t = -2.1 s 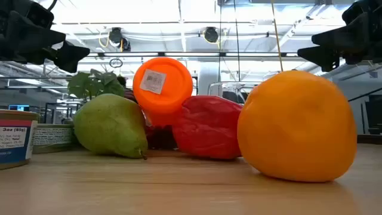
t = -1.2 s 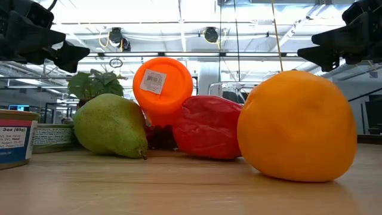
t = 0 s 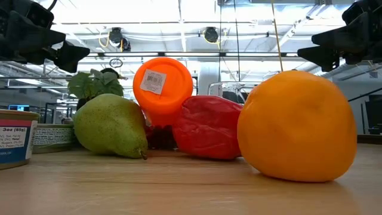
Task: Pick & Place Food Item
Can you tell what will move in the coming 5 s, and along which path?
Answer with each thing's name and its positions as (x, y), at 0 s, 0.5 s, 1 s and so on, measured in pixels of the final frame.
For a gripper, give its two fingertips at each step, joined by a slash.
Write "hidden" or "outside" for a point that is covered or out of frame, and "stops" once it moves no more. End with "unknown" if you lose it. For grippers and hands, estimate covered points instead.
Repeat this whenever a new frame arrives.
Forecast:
robot's right gripper: (309, 47)/(298, 57) (309, 47)/(298, 57) (309, 47)/(298, 57) (309, 47)/(298, 57) (309, 47)/(298, 57) (309, 47)/(298, 57) (309, 47)/(298, 57) (309, 38)/(298, 57) (303, 32)/(296, 55) outside outside

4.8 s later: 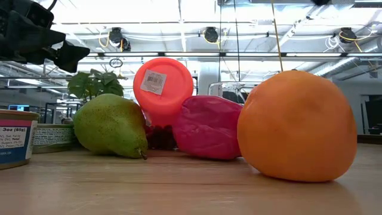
green bottle: hidden hidden hidden hidden hidden hidden (288, 17) (251, 22) (213, 28) (233, 49) (265, 74)
robot's right gripper: outside outside outside outside outside outside outside outside (221, 24)/(229, 23) (243, 25)/(251, 22) (279, 59)/(286, 59)

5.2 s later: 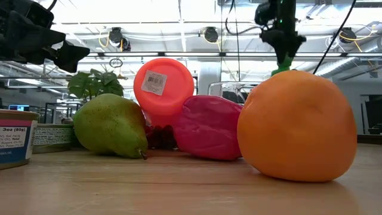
orange fruit: (297, 126) (297, 126) (297, 126) (297, 126) (297, 126) (297, 126) (297, 126) (297, 126) (297, 126) (291, 126) (284, 98)
robot's right gripper: (282, 64)/(290, 64) (274, 82)/(281, 83) (273, 88)/(280, 88) (267, 87)/(278, 88) (274, 66)/(285, 69) (275, 14)/(281, 30) outside (357, 29)/(275, 74) (323, 50)/(265, 85) (292, 97)/(243, 109) (273, 105)/(254, 117)

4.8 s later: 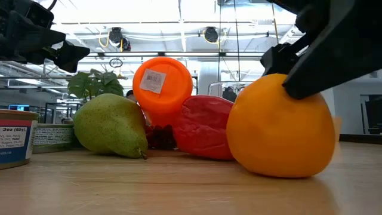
orange fruit: (281, 125) (288, 58) (264, 9) hidden hidden hidden (229, 0) hidden hidden hidden hidden
robot's left gripper: (89, 51)/(64, 37) (89, 51)/(64, 37) (89, 51)/(64, 37) (91, 26)/(68, 7) (102, 37)/(92, 16) (119, 56)/(114, 33) (178, 49)/(177, 15) outside outside outside outside
robot's right gripper: (272, 100)/(244, 113) (282, 51)/(259, 84) outside outside outside outside outside outside outside outside outside

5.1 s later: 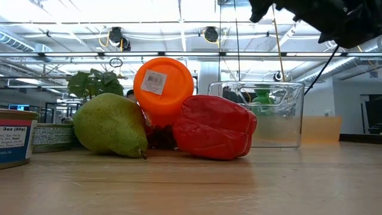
orange fruit: hidden (153, 27) hidden hidden hidden hidden (148, 123) stops
robot's left gripper: outside (151, 38)/(161, 30) (147, 98)/(159, 92) (131, 114)/(143, 109) (133, 114)/(146, 110) (138, 112)/(152, 109) (134, 125)/(149, 124) (135, 124)/(150, 124) (134, 123)/(149, 124) (138, 124)/(154, 123) (137, 123)/(154, 123)

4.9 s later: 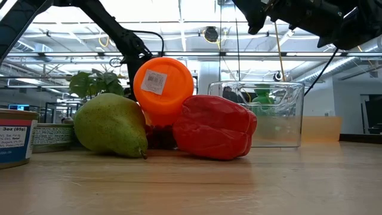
orange plastic cup: (163, 91) (163, 91) (163, 91) (163, 91) (163, 91) (163, 91) (163, 91) (163, 91) (163, 91) (163, 91) (174, 91)
red bell pepper: (214, 127) (214, 127) (214, 127) (214, 127) (214, 127) (214, 127) (214, 127) (214, 127) (214, 127) (214, 127) (223, 127)
robot's left gripper: (136, 123)/(154, 124) (140, 122)/(155, 123) (145, 110)/(160, 110) (150, 71)/(163, 66) (146, 29)/(149, 10) (131, 19)/outside (137, 20)/outside (142, 46)/(139, 13) (150, 89)/(163, 57) (132, 106)/(152, 74) (143, 113)/(166, 79)
robot's right gripper: outside outside outside outside outside outside outside/(187, 18) (190, 11)/(187, 31) (185, 42)/(186, 59) (195, 49)/(193, 68) (198, 53)/(195, 71)

